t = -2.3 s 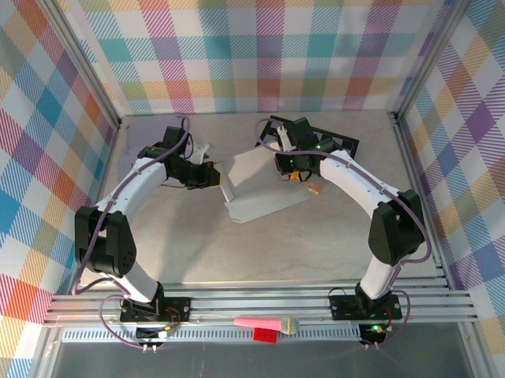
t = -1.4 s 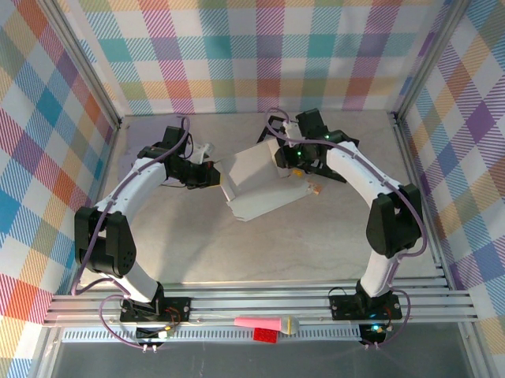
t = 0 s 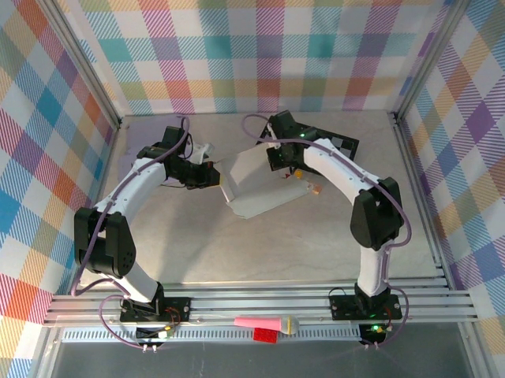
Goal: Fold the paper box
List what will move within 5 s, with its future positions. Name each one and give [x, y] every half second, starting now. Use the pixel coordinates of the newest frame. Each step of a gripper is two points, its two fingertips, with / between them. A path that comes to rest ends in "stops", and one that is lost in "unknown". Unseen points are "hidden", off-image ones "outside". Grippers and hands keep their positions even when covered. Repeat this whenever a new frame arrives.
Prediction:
white paper box: [260, 180] [260, 184] [262, 184] [263, 182] [262, 180] [257, 193] [256, 213] [256, 211] [255, 217] [254, 228] [255, 229]
robot's left gripper: [221, 183]/[221, 183] [223, 186]/[223, 186] [223, 186]/[223, 186] [223, 186]/[223, 186] [224, 183]/[224, 183] [223, 191]/[223, 191] [226, 214]/[226, 214] [227, 211]/[230, 210] [225, 208]/[225, 208] [221, 212]/[221, 212] [222, 214]/[222, 214]
robot's right gripper: [277, 161]/[278, 160] [283, 165]/[284, 165] [280, 168]/[282, 167] [274, 164]/[280, 163] [281, 159]/[281, 159] [282, 176]/[282, 175] [283, 204]/[284, 204] stops

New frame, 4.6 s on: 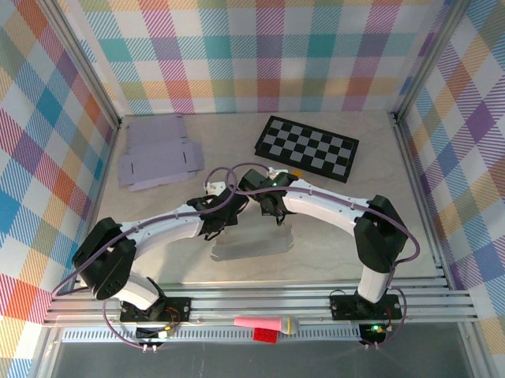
white paper box: [253, 230] [255, 228] [255, 229] [254, 230] [254, 229] [256, 228] [258, 227] stops
robot's left gripper: [222, 213]/[222, 213] [222, 215]/[222, 215] [221, 217]/[224, 217] [222, 221]/[225, 220] [223, 221]/[223, 221] [223, 221]/[223, 221] [224, 222]/[224, 222] [225, 222]/[225, 222] [227, 222]/[227, 222] stops

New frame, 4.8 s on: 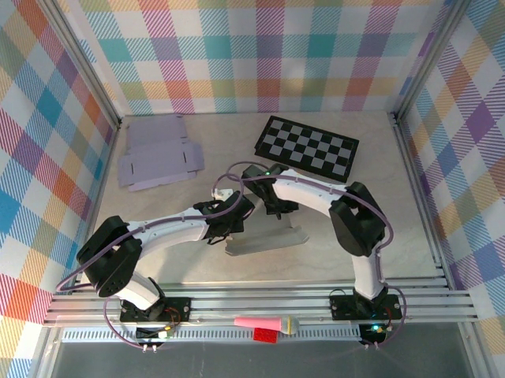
robot's left gripper: [230, 221]/[230, 221] [227, 222]/[230, 222] [223, 217]/[231, 216] [221, 216]/[230, 215] [226, 215]/[226, 215] [225, 211]/[226, 211] [228, 199]/[241, 197] [199, 194]/[207, 190] [223, 223]/[229, 219] [228, 215]/[234, 210] [233, 206]/[239, 201]
robot's right gripper: [289, 206]/[289, 206] [288, 210]/[289, 210] [287, 211]/[288, 211] [287, 212]/[287, 212] [285, 213]/[286, 213] [285, 215]/[286, 215] [285, 220]/[286, 220] [293, 242]/[293, 242] [273, 245]/[280, 255] [263, 193]/[277, 202] [238, 200]/[252, 200]

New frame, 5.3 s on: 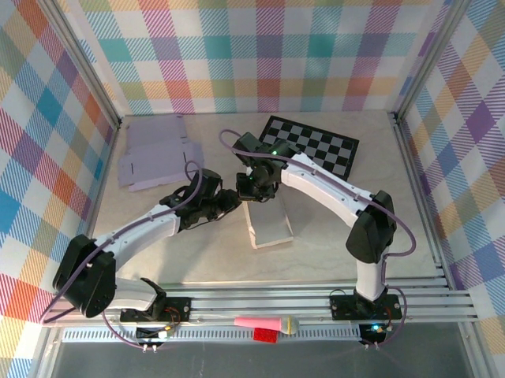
white paper box: [266, 217] [275, 217] [271, 214] [270, 213] [270, 213] [270, 213] [270, 213] [270, 212] [271, 211] [270, 205] [260, 200]
robot's left gripper: [230, 207]/[238, 201] [200, 201]/[212, 196] [195, 219]/[208, 216] [200, 224]/[213, 223] [208, 208]/[222, 209] [215, 203]/[229, 206] [223, 200]/[233, 203] [229, 198]/[235, 199] [232, 198]/[234, 198] [232, 193]/[232, 193] [225, 184]/[225, 184]
robot's right gripper: [244, 199]/[246, 199] [267, 184]/[268, 184] [269, 182]/[269, 183] [271, 179]/[276, 188] [292, 153]/[310, 160] [302, 195]/[316, 189] [295, 184]/[304, 179] [297, 183]/[302, 180] [299, 182]/[300, 182] [299, 178]/[300, 178] [288, 177]/[288, 177]

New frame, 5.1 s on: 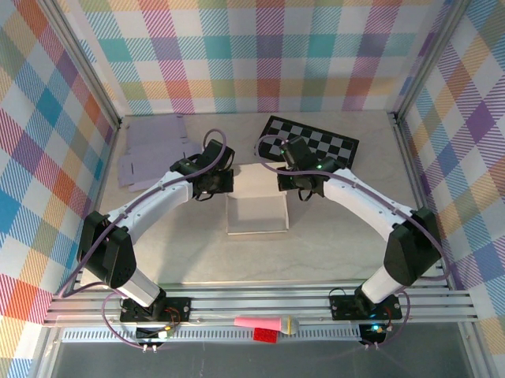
white paper box: [257, 199] [250, 188] [246, 196] [245, 207] [250, 214] [250, 220] stops
robot's left gripper: [224, 183]/[224, 183] [218, 176]/[218, 176] [217, 183]/[217, 183] [216, 196]/[216, 196] [219, 206]/[219, 206] [220, 210]/[220, 210] [221, 212]/[221, 212] [221, 211]/[221, 211] [222, 210]/[222, 210] stops
robot's right gripper: [285, 177]/[286, 177] [275, 166]/[275, 166] [275, 178]/[275, 178] [272, 188]/[273, 188] [275, 195]/[275, 195] [278, 204]/[280, 204] [274, 206]/[292, 207] [287, 176]/[300, 185] [277, 198]/[289, 206] [277, 202]/[283, 206] [276, 203]/[282, 208]

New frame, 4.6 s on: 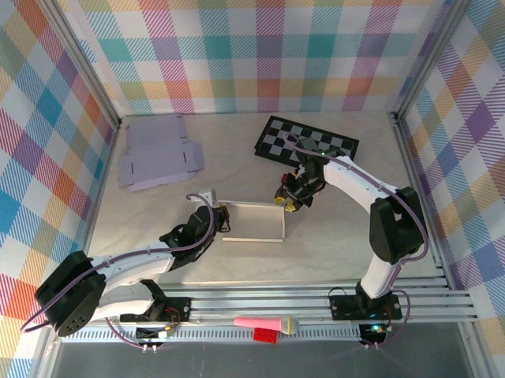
robot's left gripper: [224, 208]/[224, 208] [225, 208]/[225, 208] [223, 224]/[230, 222] [217, 230]/[227, 227] [204, 208]/[220, 201] [223, 214]/[233, 211] [227, 216]/[232, 214] [223, 218]/[232, 216] [229, 221]/[235, 220] stops
robot's right gripper: [277, 203]/[283, 208] [277, 205]/[283, 210] [277, 217]/[283, 221] [279, 217]/[285, 221] [280, 217]/[287, 220] [281, 217]/[289, 220] [281, 219]/[289, 221] [282, 221]/[291, 223] stops

